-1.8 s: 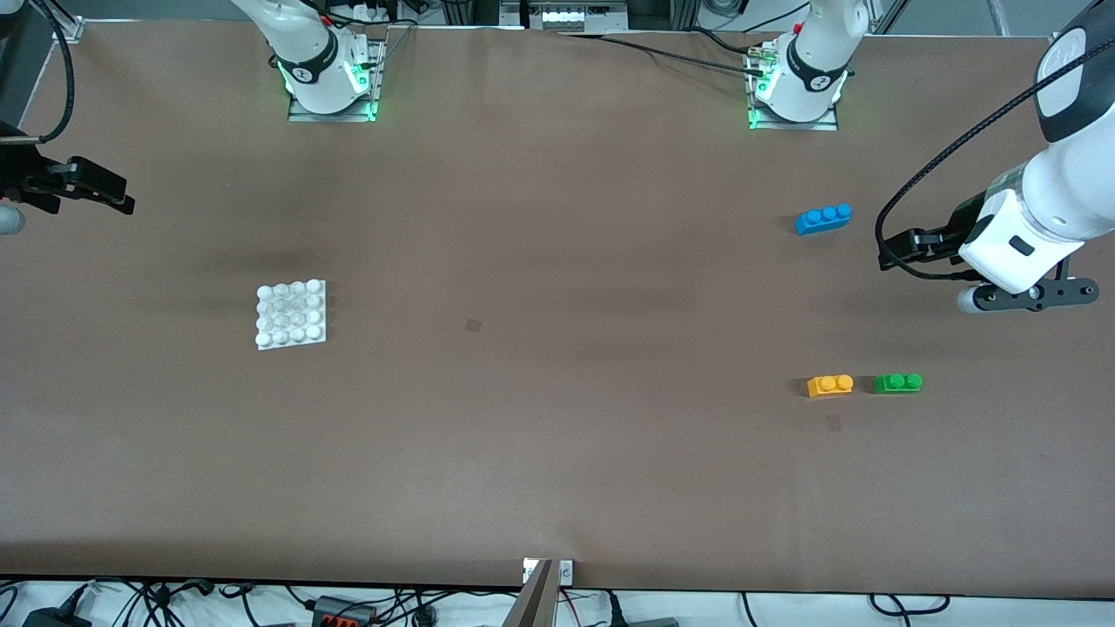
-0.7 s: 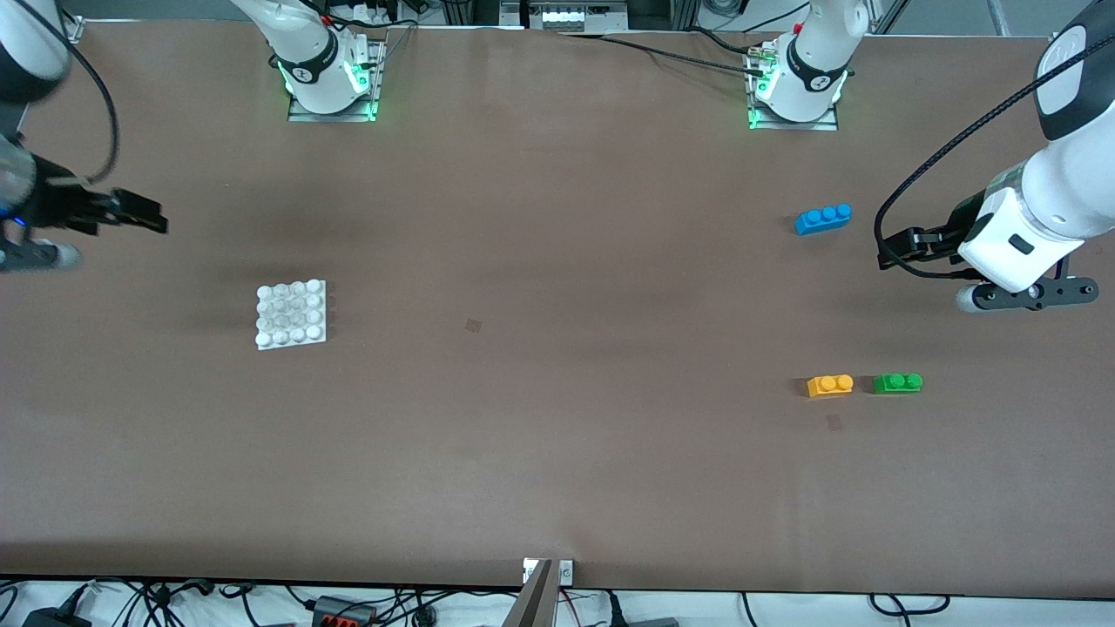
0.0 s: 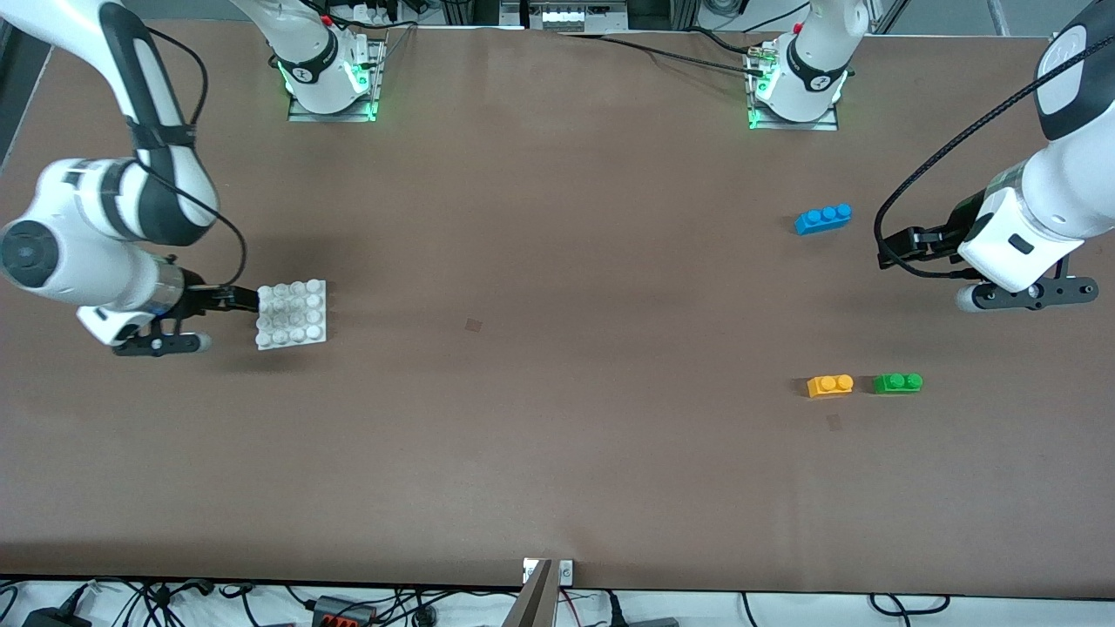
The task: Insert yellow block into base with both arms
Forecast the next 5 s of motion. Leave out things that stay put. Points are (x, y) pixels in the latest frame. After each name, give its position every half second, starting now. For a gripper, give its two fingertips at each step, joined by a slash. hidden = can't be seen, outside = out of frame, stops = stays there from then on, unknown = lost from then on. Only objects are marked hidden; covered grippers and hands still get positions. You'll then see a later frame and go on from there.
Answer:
white studded base: (291, 313) (291, 313) (291, 313) (291, 313) (292, 313) (294, 315) (294, 315) (320, 314) (381, 313) (467, 316) (534, 315)
robot's left gripper: (882, 262)/(946, 257) (881, 261)/(946, 257) (881, 262)/(946, 257) (851, 331)/(908, 327) (830, 376)/(882, 373) (825, 392)/(873, 387) (821, 394)/(868, 390) (811, 392)/(856, 389) (807, 389)/(852, 387) stops
robot's right gripper: (204, 310)/(253, 307) (247, 298)/(290, 296) (246, 315)/(291, 312) (240, 316)/(281, 313) (244, 316)/(283, 313) (251, 317)/(290, 313) (260, 317)/(291, 314) (281, 318)/(309, 313) (345, 317)/(373, 311) (437, 321)/(465, 317) (503, 316)/(531, 312)

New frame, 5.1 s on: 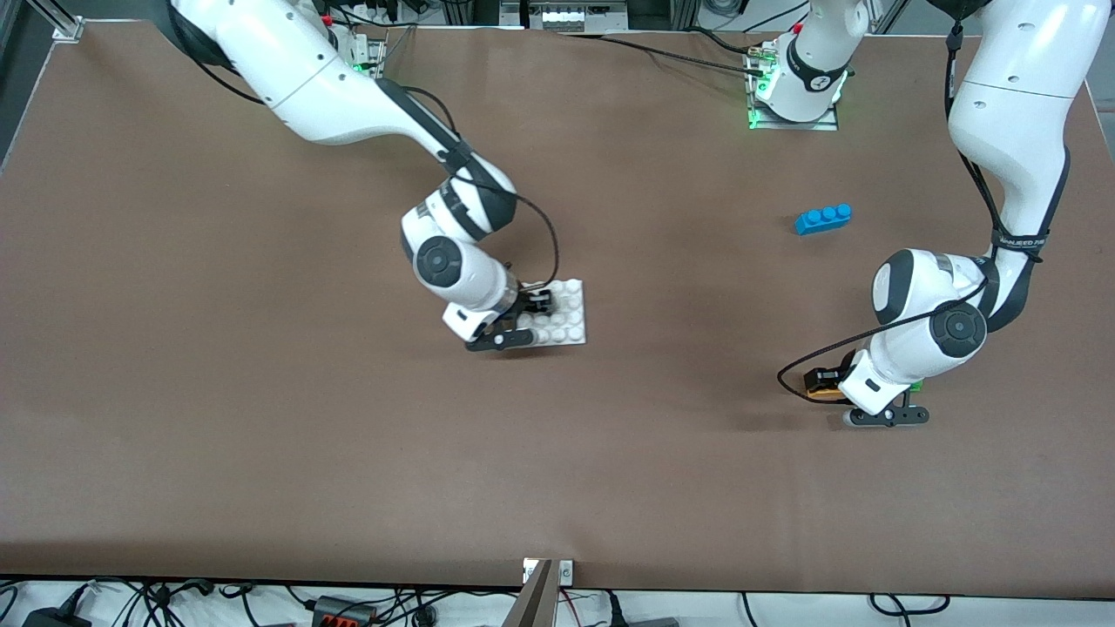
white studded base: (551, 313) (601, 304) (611, 300) stops
yellow block: (829, 387) (828, 387) (828, 387) (798, 369) (719, 331) (622, 293) hidden hidden hidden hidden hidden
robot's left gripper: (809, 388)/(846, 387) (811, 389)/(844, 388) (811, 389)/(844, 388) (797, 375)/(832, 376) (699, 329)/(735, 331) (613, 290)/(648, 291) (608, 294)/(641, 294) (603, 289)/(636, 288) stops
robot's right gripper: (519, 316)/(548, 311) (573, 303)/(602, 300) (579, 304)/(621, 300) (520, 300)/(568, 296) (343, 282)/(403, 284) (172, 237)/(238, 232) (57, 203)/(125, 202) (46, 195)/(114, 195) (60, 169)/(124, 169) (66, 162)/(130, 162) (69, 163)/(133, 162)

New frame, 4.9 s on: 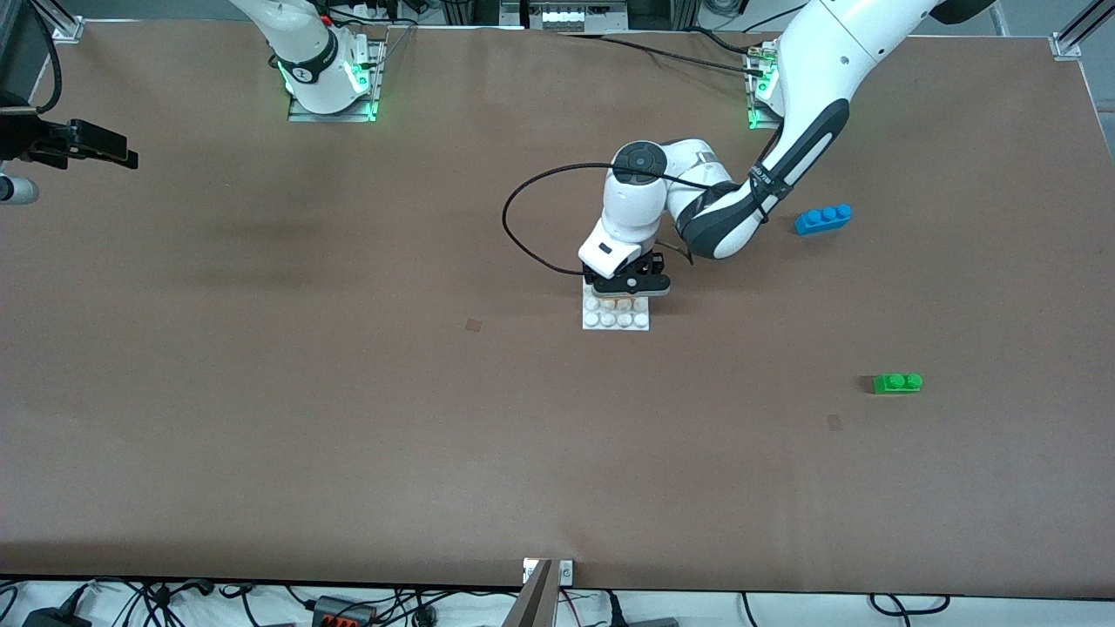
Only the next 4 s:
robot's left gripper: (601, 289)/(633, 288) (600, 283)/(632, 281) (594, 283)/(638, 281) (624, 317)/(671, 310) (678, 338)/(728, 338) (785, 328)/(839, 335) (884, 276)/(951, 280) (888, 261)/(953, 264) (906, 263)/(971, 261)
robot's right gripper: (69, 163)/(133, 162) (73, 164)/(136, 163) (77, 162)/(140, 160) (74, 161)/(137, 160) (75, 162)/(139, 161) (75, 162)/(139, 161) (75, 163)/(139, 161) (73, 172)/(138, 168) (65, 201)/(138, 196)

